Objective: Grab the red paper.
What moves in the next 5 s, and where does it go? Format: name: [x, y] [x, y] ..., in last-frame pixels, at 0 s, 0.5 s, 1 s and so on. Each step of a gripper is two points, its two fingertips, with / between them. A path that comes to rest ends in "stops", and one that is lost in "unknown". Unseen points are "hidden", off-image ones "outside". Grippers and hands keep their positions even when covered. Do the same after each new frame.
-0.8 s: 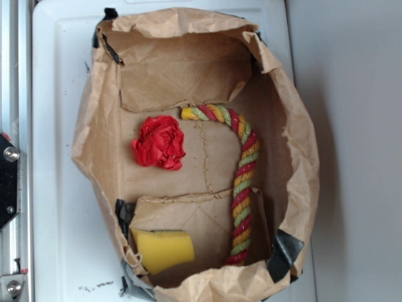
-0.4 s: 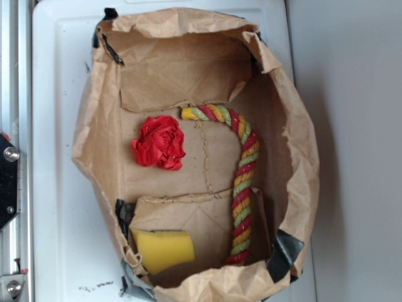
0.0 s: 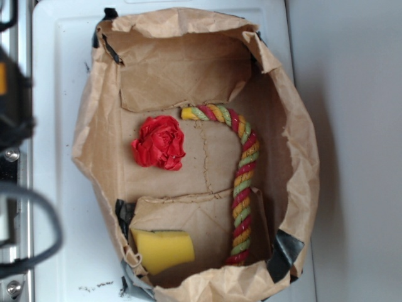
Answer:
crumpled red paper: [159, 143] [159, 143] [159, 143] [159, 143] [159, 143] [159, 143] [159, 143] [159, 143] [159, 143] [144, 150] [138, 155]
robot's right gripper: [30, 83]/[36, 182] [135, 50]/[151, 134] [191, 46]/[211, 116] [195, 45]/[216, 114] [199, 49]/[220, 117] [209, 73]/[226, 135] [207, 87]/[219, 146] [199, 98]/[206, 157] [202, 99]/[209, 157] [170, 154]/[174, 210] [149, 180]/[154, 237]

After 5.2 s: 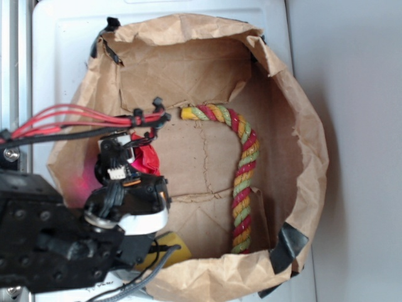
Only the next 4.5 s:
crumpled red paper: [138, 155] [141, 155] [162, 149] [171, 146] [181, 139] [189, 133] [193, 128] hidden [156, 130] [174, 128]
robot's right gripper: [147, 180]/[154, 237] [146, 182]/[157, 238] [168, 131]/[178, 187] [167, 129]/[178, 186] [184, 106]/[198, 160] [200, 89]/[214, 141] [200, 96]/[212, 142] [188, 106]/[199, 143] [168, 111]/[181, 152] [177, 114]/[192, 160]

